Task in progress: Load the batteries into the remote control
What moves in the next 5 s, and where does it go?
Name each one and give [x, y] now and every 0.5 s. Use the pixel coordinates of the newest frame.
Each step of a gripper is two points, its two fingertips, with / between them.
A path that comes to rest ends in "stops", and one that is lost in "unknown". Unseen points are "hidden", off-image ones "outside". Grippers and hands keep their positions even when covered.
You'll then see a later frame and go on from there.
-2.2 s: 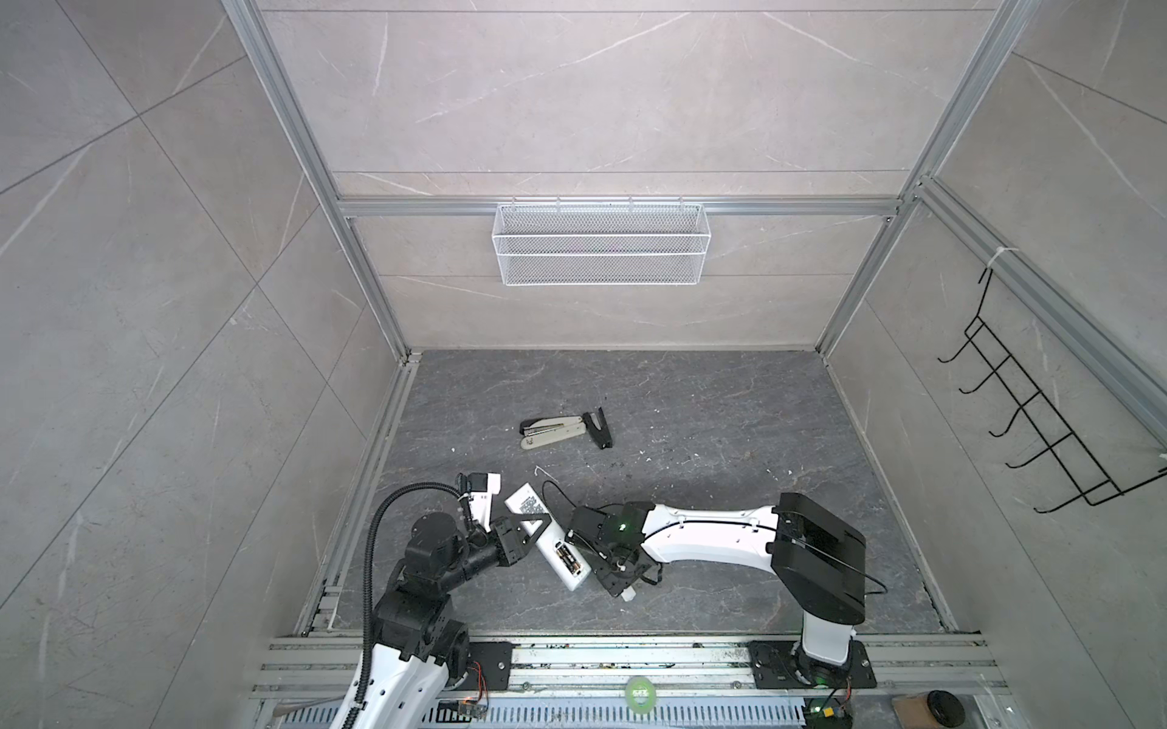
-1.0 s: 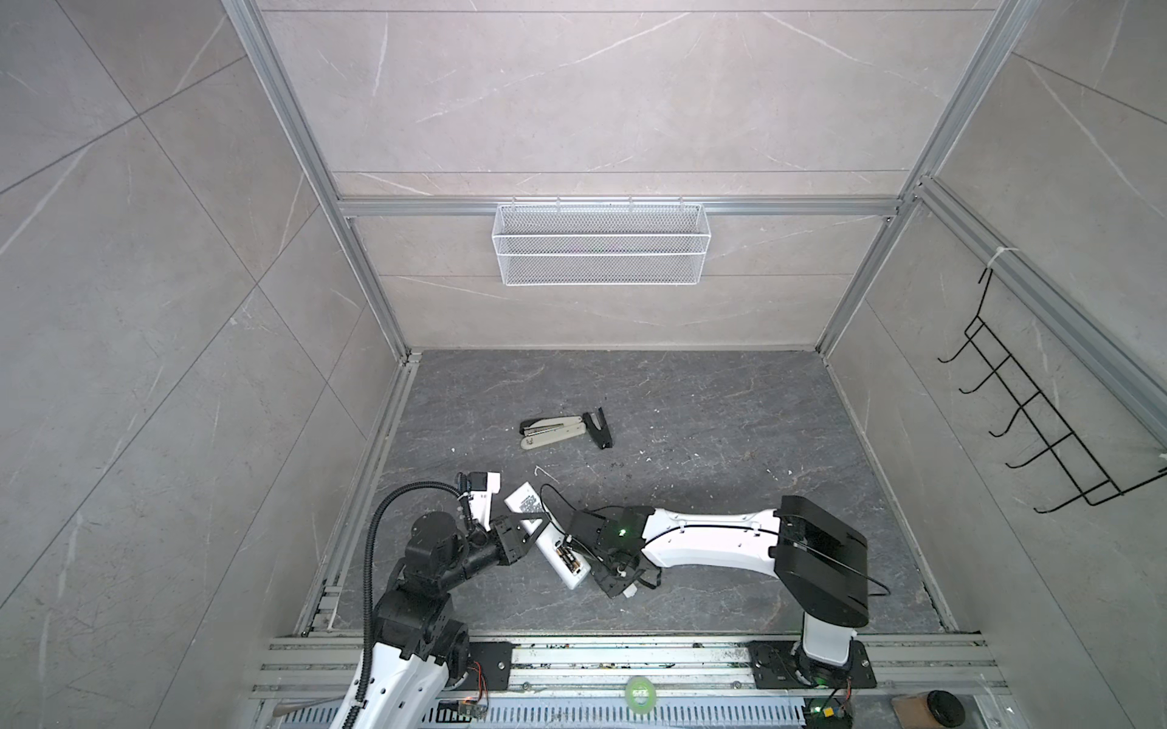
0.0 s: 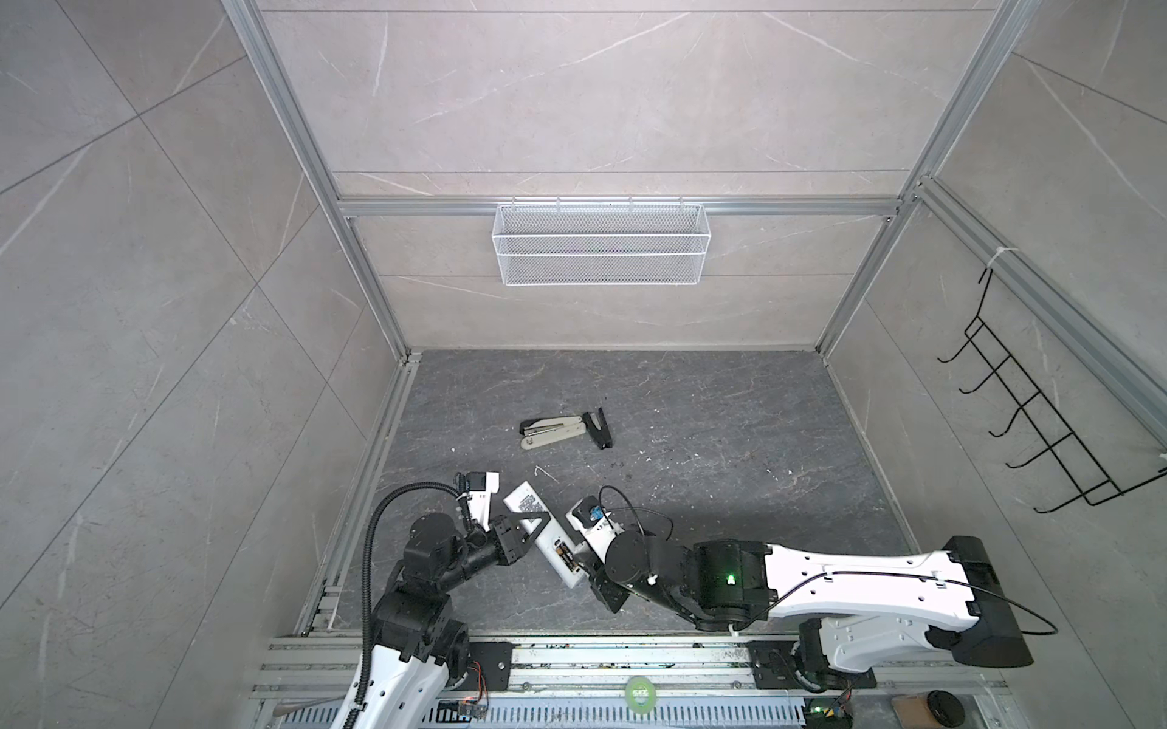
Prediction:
white battery cover: [591, 572] [573, 564] stops
robot's right gripper: [576, 556]/[585, 546] [556, 550]/[566, 540] [552, 554]/[561, 544] [554, 553]/[563, 543] [559, 555]/[568, 545] [559, 556]/[569, 546] [557, 559]/[570, 545] [554, 564]/[574, 543] [562, 552]/[583, 531] stops

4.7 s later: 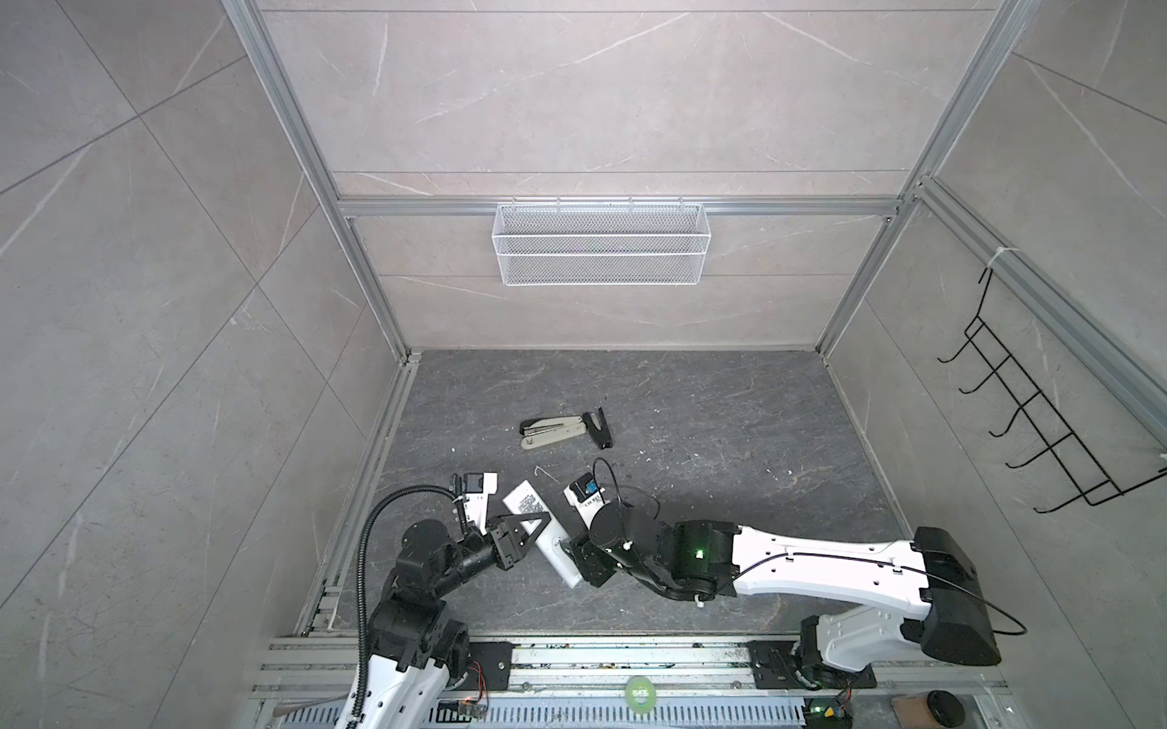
white remote control: [545, 534] [545, 534] [545, 534] [544, 534] [543, 534] [543, 534] [551, 529] [580, 505] [576, 509] stops
white battery cover: [565, 561] [565, 561] [565, 561] [564, 561] [563, 561] [563, 561] [570, 556] [594, 532] [594, 538] [589, 543] hidden
robot's left gripper: [545, 517]/[549, 517] [545, 517]/[548, 517] [541, 518]/[546, 517] [540, 518]/[544, 516] [540, 517]/[544, 516] [540, 517]/[545, 516] [539, 516]/[548, 514] [540, 506]/[556, 519] [546, 496]/[552, 537] [562, 490]/[561, 533] [587, 506]/[586, 540]
robot's right gripper: [562, 545]/[583, 529] [570, 545]/[590, 529] [563, 563]/[590, 534] [547, 579]/[574, 547] [543, 579]/[566, 551] [547, 573]/[564, 552] [552, 572]/[569, 552] [579, 551]/[592, 532] [579, 577]/[582, 553] [575, 582]/[574, 557] [574, 578]/[572, 554]

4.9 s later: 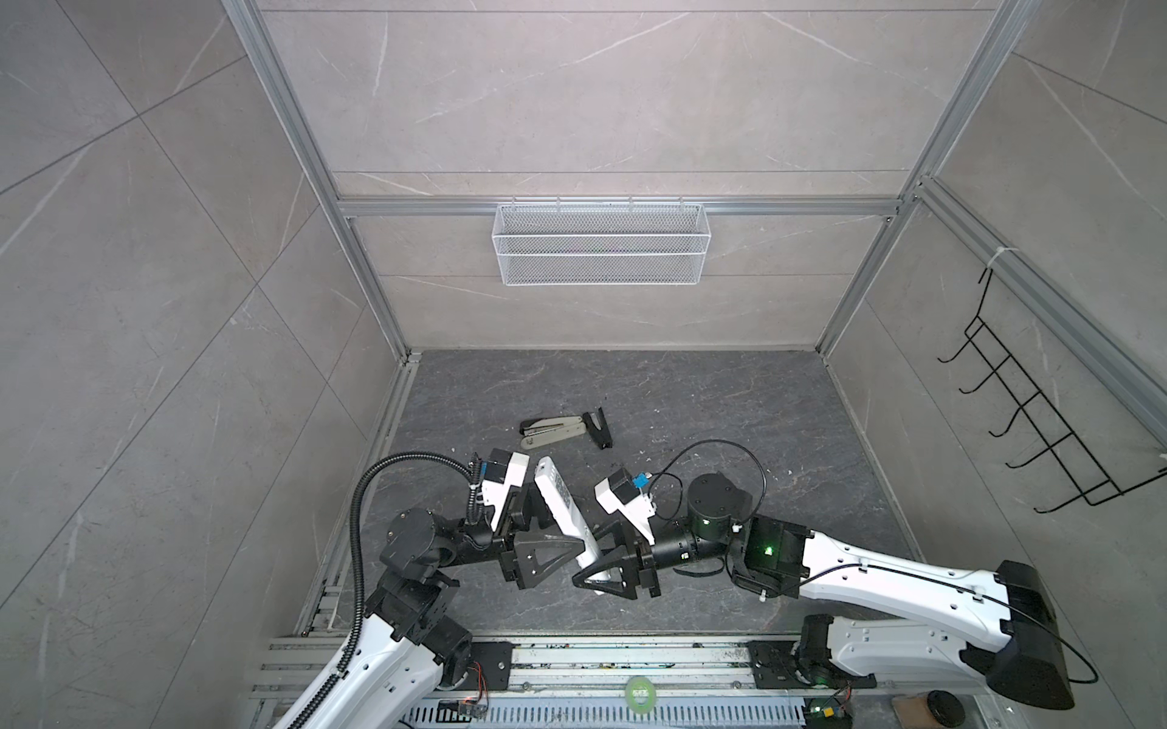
white remote control: [569, 512] [569, 510] [565, 501] [546, 506] [536, 537] stops
robot's left gripper: [586, 502]/[584, 543] [587, 510]/[586, 533] [573, 492]/[582, 508] [542, 501]/[563, 503] [523, 539]/[546, 537] [527, 543]/[550, 540] [528, 543]/[550, 539] [526, 541]/[551, 536] [503, 537]/[549, 528] [446, 489]/[500, 479] [414, 480]/[461, 464]
robot's right gripper: [573, 580]/[572, 556] [572, 577]/[571, 553] [577, 573]/[588, 535] [617, 541]/[648, 512] [628, 540]/[663, 513] [627, 543]/[662, 516] [631, 544]/[666, 517] [635, 539]/[671, 512] [643, 533]/[685, 505] [731, 465]/[785, 468] [738, 459]/[787, 461]

